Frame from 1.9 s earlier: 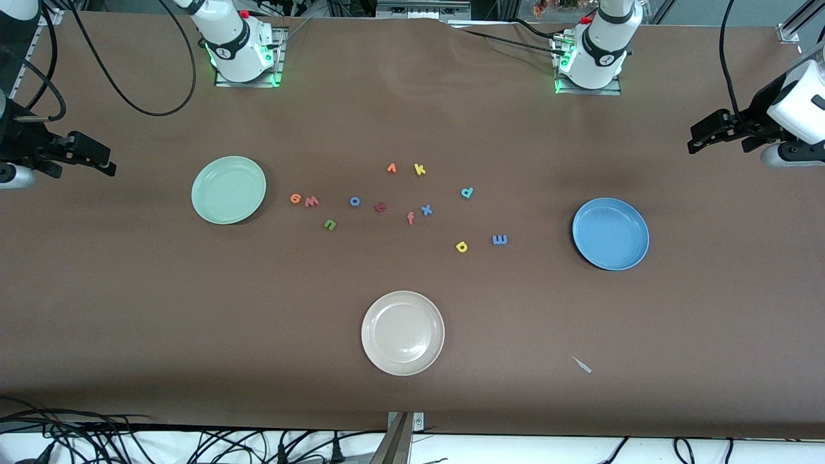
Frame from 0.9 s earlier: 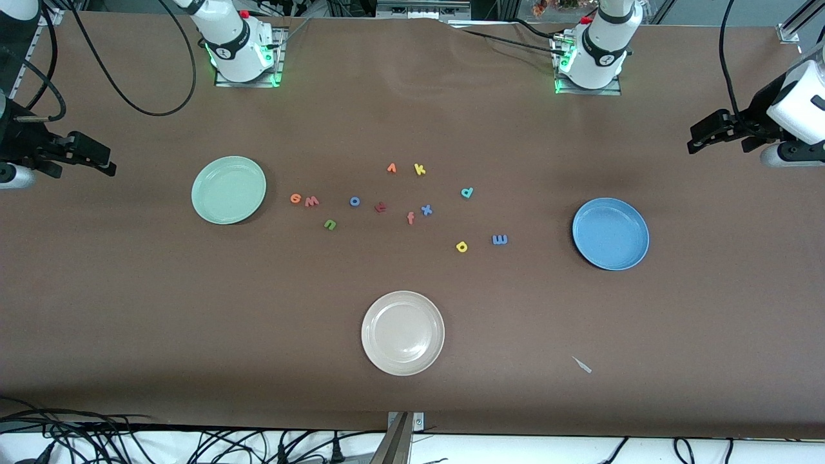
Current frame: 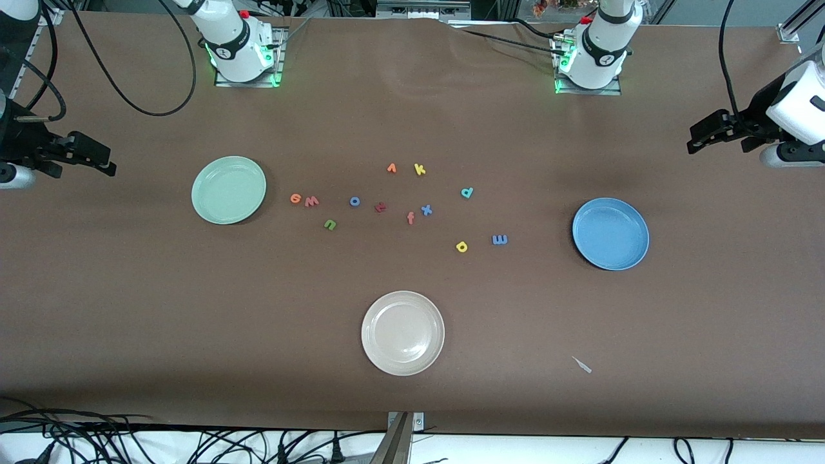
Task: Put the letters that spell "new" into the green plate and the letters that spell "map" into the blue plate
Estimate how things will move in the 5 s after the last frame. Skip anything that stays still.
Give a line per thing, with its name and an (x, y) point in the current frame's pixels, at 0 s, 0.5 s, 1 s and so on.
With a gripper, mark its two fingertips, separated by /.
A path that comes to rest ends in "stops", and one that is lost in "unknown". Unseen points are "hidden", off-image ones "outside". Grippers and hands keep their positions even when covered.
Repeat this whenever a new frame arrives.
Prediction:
robot's left gripper: (690, 149)/(740, 147) (690, 149)/(740, 147) (690, 149)/(740, 147) (689, 150)/(739, 148) (687, 151)/(736, 150) (687, 151)/(736, 150) (666, 160)/(715, 160) (598, 178)/(640, 183) (526, 183)/(566, 191) (473, 174)/(508, 183) (454, 175)/(486, 186)
robot's right gripper: (63, 173)/(112, 171) (63, 173)/(113, 171) (64, 173)/(113, 171) (64, 173)/(113, 171) (63, 173)/(113, 171) (63, 173)/(113, 171) (68, 171)/(117, 169) (99, 190)/(144, 188) (129, 200)/(169, 207) (211, 205)/(240, 224) (275, 188)/(292, 215)

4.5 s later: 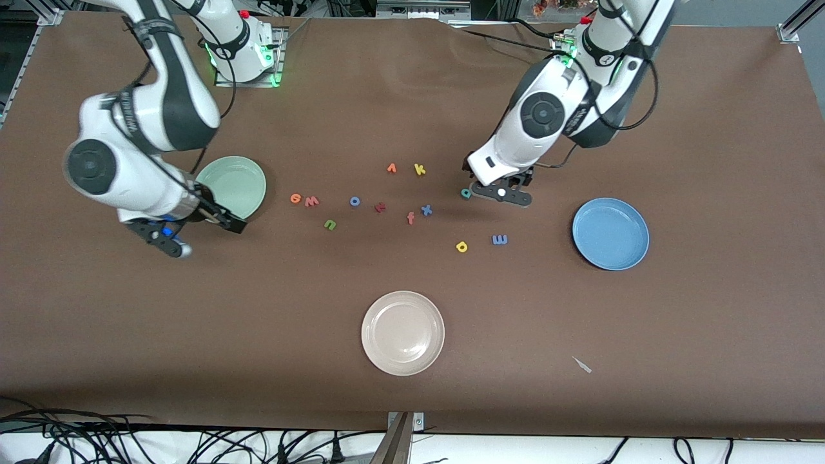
red letter w: (311, 201) hidden hidden hidden hidden hidden hidden hidden hidden hidden (220, 186)
robot's left gripper: (473, 174)/(508, 183) (454, 175)/(486, 186) (450, 179)/(480, 190) (451, 182)/(478, 192) (454, 184)/(475, 191) (461, 188)/(468, 191) (463, 189)/(466, 191) (486, 197)/(489, 199) (549, 207)/(552, 209) (609, 227)/(612, 229) (606, 234)/(621, 245)
robot's right gripper: (211, 205)/(239, 224) (275, 188)/(292, 215) (299, 181)/(309, 207) (309, 186)/(317, 211) (310, 193)/(317, 215) (310, 204)/(313, 212) (287, 209)/(292, 216) (221, 194)/(228, 200) (211, 183)/(224, 191) (224, 195)/(254, 210) (268, 192)/(295, 209)

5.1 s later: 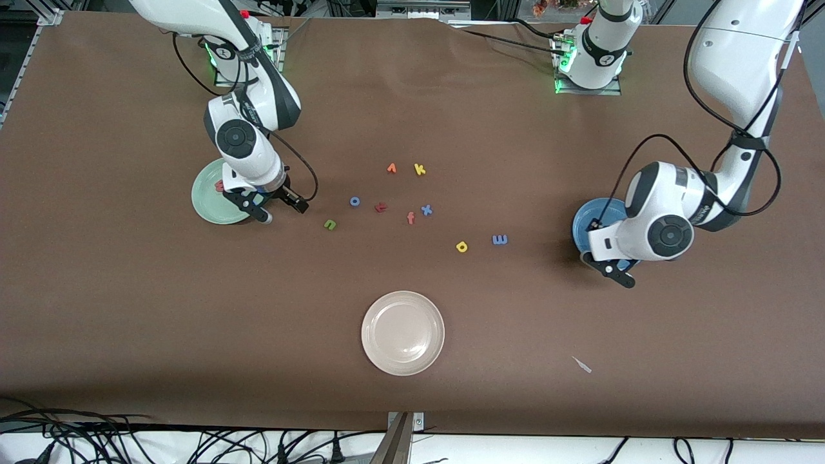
robot's left gripper: (594, 234)/(615, 246) (537, 228)/(570, 237) (493, 224)/(525, 223) (480, 229)/(512, 225) (482, 235)/(512, 231) (485, 232)/(513, 230) (489, 234)/(512, 232) (487, 235)/(508, 234) (489, 235)/(503, 235) (506, 232)/(520, 233) (569, 237)/(583, 243)
robot's right gripper: (274, 192)/(299, 209) (283, 192)/(304, 206) (291, 197)/(298, 203) (262, 197)/(270, 201) (221, 178)/(230, 183) (214, 180)/(240, 191) (265, 207)/(294, 223) (298, 221)/(324, 238) (314, 217)/(337, 236) (320, 219)/(337, 233) (322, 225)/(329, 230)

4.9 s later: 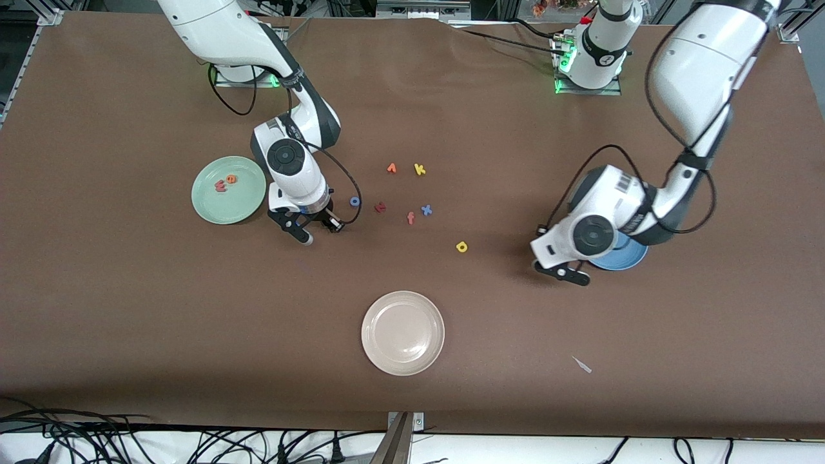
robot's left gripper: (553, 236)/(567, 241) (605, 238)/(617, 247) (583, 230)/(613, 246) (518, 235)/(552, 241) (477, 236)/(510, 235) (456, 241)/(488, 236) (447, 247)/(476, 241) (450, 249)/(471, 244) stops
robot's right gripper: (326, 225)/(332, 230) (279, 213)/(286, 219) (237, 193)/(246, 197) (224, 190)/(249, 204) (149, 181)/(190, 188) (113, 177)/(161, 178) (81, 175)/(126, 178) (103, 165)/(149, 164) (112, 165)/(158, 162) (133, 176)/(179, 172) (111, 202)/(159, 200)

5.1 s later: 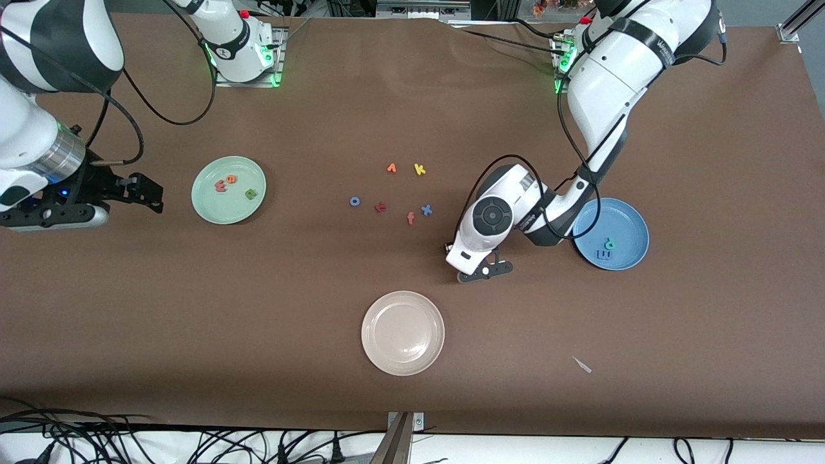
robot's left gripper: (461, 250)/(471, 248) (515, 245)/(527, 246) (577, 240)/(589, 244) (606, 233)/(617, 237) (607, 229)/(635, 239) (625, 224)/(662, 235) (644, 209)/(686, 218) (676, 201)/(722, 208) (710, 171)/(762, 173) (711, 160)/(764, 162) (710, 157)/(763, 160)
robot's right gripper: (109, 211)/(158, 208) (95, 192)/(147, 190) (65, 157)/(118, 156) (54, 164)/(105, 164) stops

